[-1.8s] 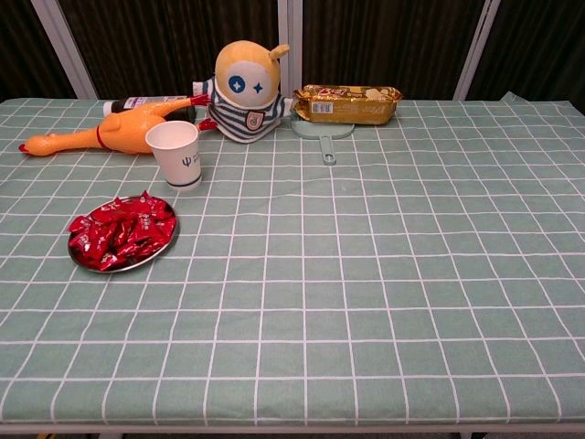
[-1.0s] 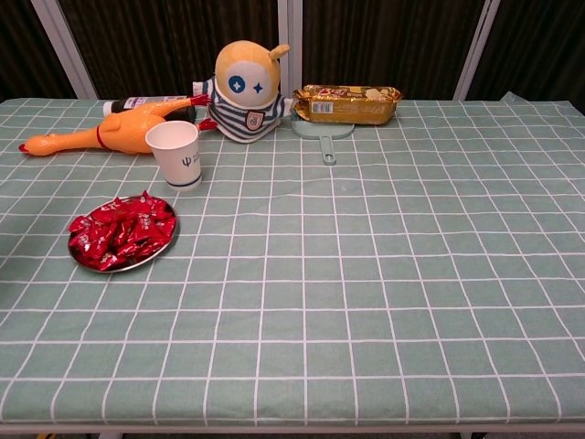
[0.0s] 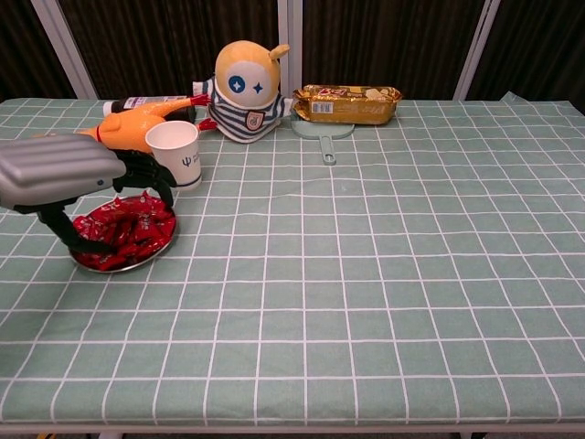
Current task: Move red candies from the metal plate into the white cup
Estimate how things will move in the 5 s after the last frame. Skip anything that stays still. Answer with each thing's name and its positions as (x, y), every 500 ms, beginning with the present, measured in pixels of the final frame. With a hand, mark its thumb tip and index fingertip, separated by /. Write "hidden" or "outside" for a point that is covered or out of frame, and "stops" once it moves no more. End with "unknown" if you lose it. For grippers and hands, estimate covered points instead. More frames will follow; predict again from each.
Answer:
red wrapped candy: (142, 227) (141, 225) (139, 224) (136, 221) (138, 188) (162, 122) (170, 111) (171, 113) hidden hidden hidden
red wrapped candy: (87, 226) hidden hidden hidden (64, 218) stops
five-fingered robot hand: (115, 250)/(170, 210) (124, 248)/(162, 223) (130, 246)/(155, 232) (137, 241)/(152, 231) (146, 206)/(155, 198) (174, 138)/(184, 135) (182, 123)/(192, 121) (180, 113)/(198, 111) (136, 124)/(172, 101) (85, 200)/(130, 150) (99, 242)/(144, 197)

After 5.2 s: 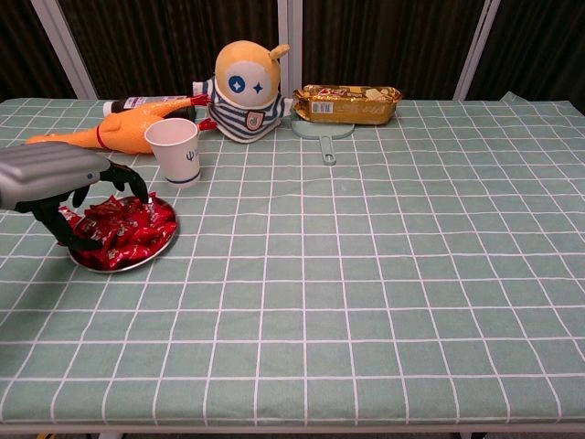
red wrapped candy: (132, 221) (132, 222) (124, 222) (123, 226) (123, 203) (131, 136) (154, 104) (176, 122) (179, 137) stops
red wrapped candy: (154, 208) (156, 209) (156, 209) (158, 209) (186, 205) stops
red wrapped candy: (98, 251) (97, 253) (93, 256) (86, 256) stops
five-fingered robot hand: (101, 245)/(146, 202) (106, 247)/(145, 209) (115, 247)/(140, 218) (123, 240)/(136, 219) (125, 216)/(137, 198) (135, 149)/(145, 132) (158, 116)/(167, 97) (162, 115)/(175, 110) (155, 107)/(174, 99) (82, 149)/(108, 123) (49, 200)/(79, 167)

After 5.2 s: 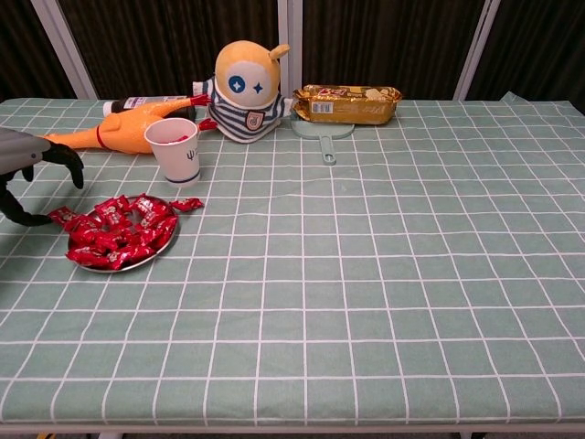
red wrapped candy: (64, 218) (63, 219) (52, 226) (43, 229) (46, 223) (84, 171) (137, 113) (159, 135) (171, 143) stops
five-fingered robot hand: (51, 219)/(80, 187) (49, 229)/(71, 204) (40, 236)/(58, 217) (33, 238)/(50, 219) (40, 230)/(49, 213) (81, 178)/(84, 162) (135, 119)/(141, 102) (153, 129)/(168, 114) (145, 120)/(174, 94) (174, 195)/(197, 177) (164, 206)/(188, 191)

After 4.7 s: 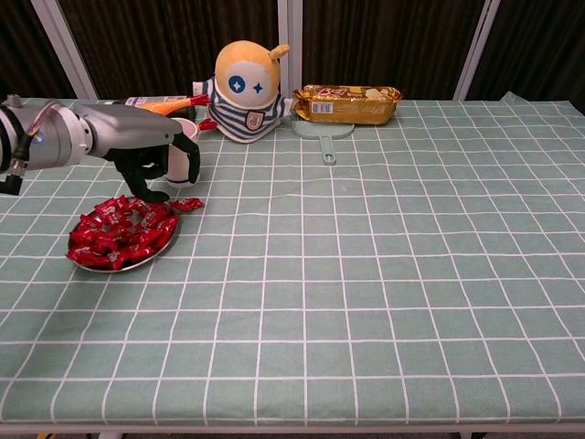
red wrapped candy: (186, 205) (186, 205) (192, 216) (190, 214) (190, 211) (188, 210) (180, 186) (169, 110) (173, 133) (174, 138) (174, 138)
red wrapped candy: (86, 256) (86, 256) (86, 256) (86, 256) (86, 256) (76, 254) (62, 251) stops
red wrapped candy: (86, 237) (86, 237) (86, 237) (86, 237) (86, 237) (82, 234) (77, 229) stops
round metal plate: (123, 234) (123, 234) (122, 234) (122, 234) (122, 234) (115, 235) (106, 236) stops
five-fingered robot hand: (169, 198)/(193, 182) (160, 212)/(185, 198) (173, 224)/(199, 211) (181, 219)/(200, 206) (186, 215)/(199, 204) (184, 214)/(194, 205) (177, 194)/(187, 180) (169, 119)/(175, 102) (164, 123)/(180, 101) (98, 141)/(113, 120) (49, 222)/(67, 201)

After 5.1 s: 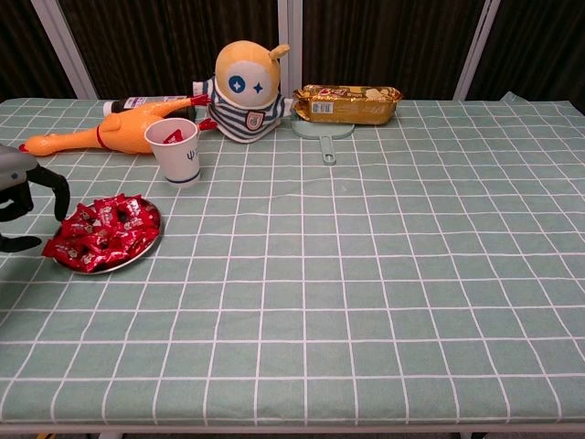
red wrapped candy: (62, 251) (62, 251) (61, 252) (62, 249) (113, 153) (152, 121) (165, 135) stops
five-fingered robot hand: (41, 241)/(60, 219) (58, 262)/(77, 240) (58, 262)/(71, 244) (60, 259)/(70, 241) (113, 162)/(119, 145) (150, 127)/(156, 111) (156, 125)/(172, 101) (84, 158)/(101, 134) (63, 215)/(82, 191) (68, 236)/(85, 213) (77, 239)/(91, 217)

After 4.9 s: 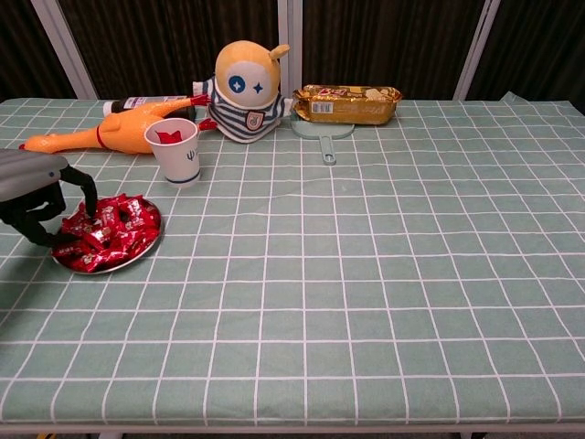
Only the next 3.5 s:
red wrapped candy: (77, 229) (78, 231) (77, 226) (117, 140) (160, 109) (178, 125) (178, 131) (177, 131)
five-fingered robot hand: (76, 238)/(91, 216) (83, 243)/(90, 224) (75, 236)/(83, 218) (117, 150)/(122, 130) (158, 119)/(163, 100) (173, 128)/(181, 114) (153, 105)/(171, 73) outside

